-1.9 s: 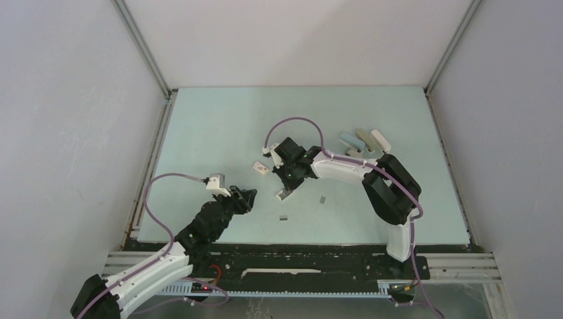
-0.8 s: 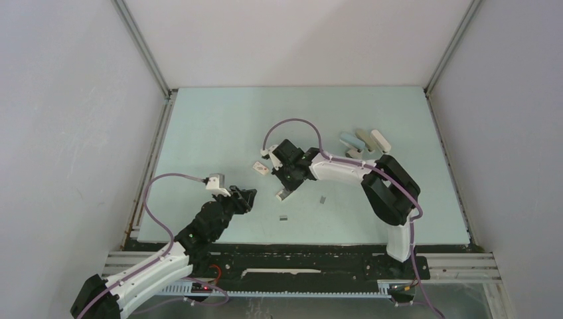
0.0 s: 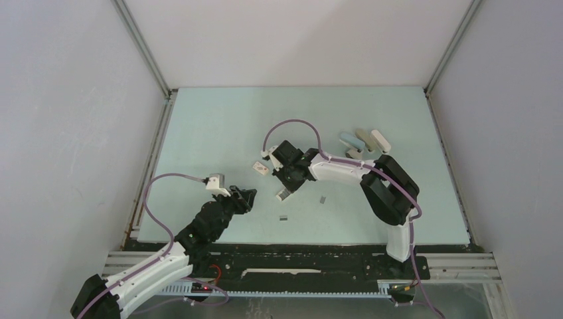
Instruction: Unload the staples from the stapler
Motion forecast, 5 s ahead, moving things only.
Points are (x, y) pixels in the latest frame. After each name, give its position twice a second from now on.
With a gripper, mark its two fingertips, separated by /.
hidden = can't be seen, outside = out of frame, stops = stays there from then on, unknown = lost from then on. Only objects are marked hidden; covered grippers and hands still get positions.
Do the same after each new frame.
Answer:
robot's left gripper: (245, 190)/(254, 189) (245, 190)/(254, 189) (245, 189)/(256, 189) (257, 189)/(268, 191) (265, 206)/(277, 211) (275, 205)/(287, 214) (278, 207)/(284, 214) (283, 213)/(286, 216) (285, 216)/(286, 218) (285, 216)/(286, 218) (286, 211)/(289, 214)
robot's right gripper: (290, 189)/(290, 189) (290, 189)/(290, 189) (286, 186)/(288, 183) (302, 180)/(303, 176) (308, 181)/(308, 177) (317, 174)/(317, 170) stops

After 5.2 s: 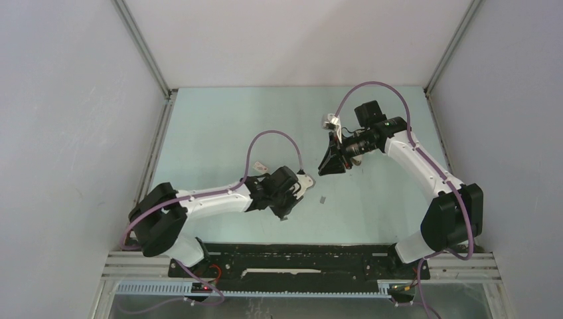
robot's left gripper: (287, 209)/(289, 212) (286, 212)/(288, 214) (285, 213)/(287, 216) (285, 214)/(287, 216) (287, 216)/(287, 216) (287, 212)/(287, 212) (284, 207)/(284, 207) (254, 185)/(265, 188) (221, 180)/(243, 179) (215, 187)/(238, 182) (213, 185)/(235, 180)
robot's right gripper: (320, 172)/(320, 168) (320, 172)/(320, 168) (320, 172)/(320, 168) (320, 172)/(320, 168) (320, 172)/(320, 168) (321, 172)/(321, 168) (321, 173)/(321, 169) (314, 205)/(310, 193) (302, 233)/(293, 219) (295, 231)/(287, 218) (285, 226)/(279, 215)

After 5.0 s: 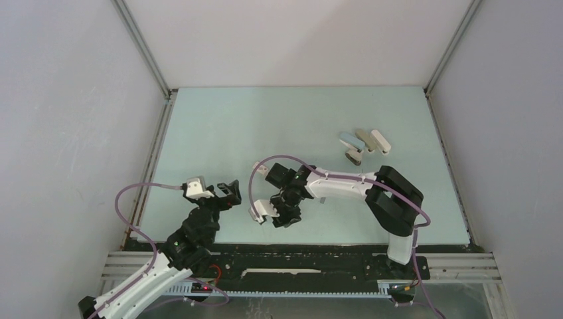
robot's right gripper: (285, 226)/(279, 216) (287, 225)/(282, 217) (285, 223)/(283, 219) (285, 222)/(284, 220) (284, 218)/(284, 217) (281, 218)/(281, 217) (282, 210)/(282, 208) (282, 204)/(282, 203) (281, 195)/(282, 193) stops

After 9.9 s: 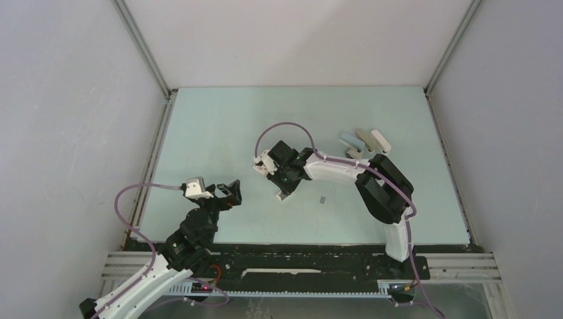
robot's left gripper: (215, 184)/(237, 180) (215, 184)/(237, 180) (215, 184)/(237, 180) (215, 184)/(237, 180) (217, 183)/(239, 180) (238, 186)/(257, 187) (256, 193)/(273, 195) (274, 190)/(290, 196) (305, 186)/(314, 189) (320, 190)/(328, 193) (323, 195)/(331, 198)
robot's right gripper: (285, 192)/(287, 189) (286, 190)/(287, 188) (287, 189)/(288, 188) (285, 185)/(287, 182) (296, 174)/(298, 170) (326, 170)/(327, 166) (326, 170)/(327, 165) (327, 168)/(329, 163) (338, 157)/(341, 153) stops

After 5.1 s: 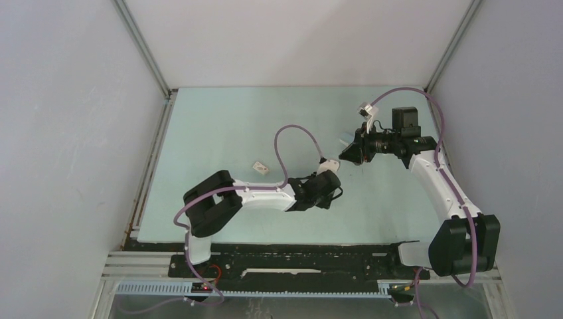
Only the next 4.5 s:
robot's left gripper: (322, 196)/(330, 199) (320, 197)/(328, 200) (321, 198)/(326, 200) (320, 199)/(325, 201) (321, 200)/(324, 201) (322, 200)/(324, 201) (317, 197)/(318, 197) (303, 188)/(305, 188) (305, 181)/(306, 181) (307, 179)/(307, 179)
robot's right gripper: (340, 156)/(343, 152) (340, 156)/(343, 152) (340, 156)/(343, 152) (340, 156)/(343, 152) (340, 156)/(343, 152) (340, 156)/(343, 152) (339, 156)/(342, 153) (328, 165)/(329, 163) (318, 168)/(317, 166) (312, 172)/(311, 171)

